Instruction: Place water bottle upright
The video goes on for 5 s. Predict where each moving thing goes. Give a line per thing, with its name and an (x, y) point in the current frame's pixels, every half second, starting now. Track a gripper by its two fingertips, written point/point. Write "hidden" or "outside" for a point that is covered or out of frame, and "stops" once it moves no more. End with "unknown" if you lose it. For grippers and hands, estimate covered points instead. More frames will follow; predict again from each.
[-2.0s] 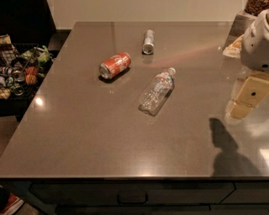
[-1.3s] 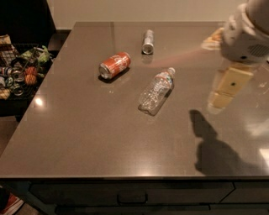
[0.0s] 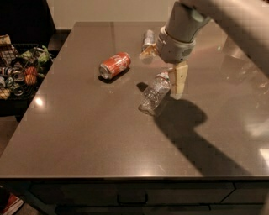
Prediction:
clear plastic water bottle: (158, 91) (158, 91) (158, 91) (158, 91) (158, 89) (164, 81) (170, 71) (174, 64) (175, 62) (175, 61) (180, 61)
robot gripper: (140, 57)/(177, 97) (142, 61)/(182, 93) (144, 64)/(187, 92) (147, 69)/(184, 93) (156, 77)/(174, 89) (160, 70)/(177, 81) (163, 60)/(182, 71) (166, 53)/(185, 64) (166, 50)/(187, 61) (170, 49)/(187, 63) (177, 47)/(192, 63)

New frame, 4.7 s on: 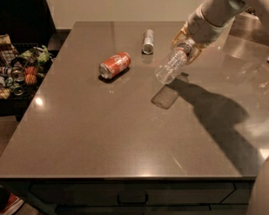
clear plastic water bottle: (176, 61) (182, 62) (189, 62) (194, 60) (198, 52) (201, 48) (201, 47) (198, 46) (190, 41) (203, 45) (214, 51)
robot gripper: (171, 49)/(187, 63) (180, 46)/(194, 62) (188, 43)/(201, 62) (194, 39)/(207, 58) (198, 33)/(210, 50) (200, 29)/(211, 44) (197, 30)/(209, 41) (193, 29)/(206, 38) (186, 24)/(199, 31) (200, 28)/(212, 33) (212, 35)/(224, 38)

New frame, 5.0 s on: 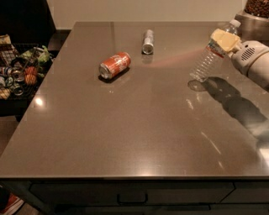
clear plastic water bottle: (214, 51) (201, 37) (197, 33) (197, 34) (196, 37) (195, 43) (191, 50) (187, 56) (185, 59) (184, 61) (183, 62)
robot gripper: (212, 35)/(224, 38) (199, 18)/(212, 22) (194, 13)/(208, 17) (193, 15)/(208, 18) (189, 20)/(206, 22) (186, 28)/(203, 26) (182, 37)/(199, 34) (178, 44)/(195, 40) (175, 46)/(193, 42) (174, 49)/(193, 43) (171, 52)/(193, 43)

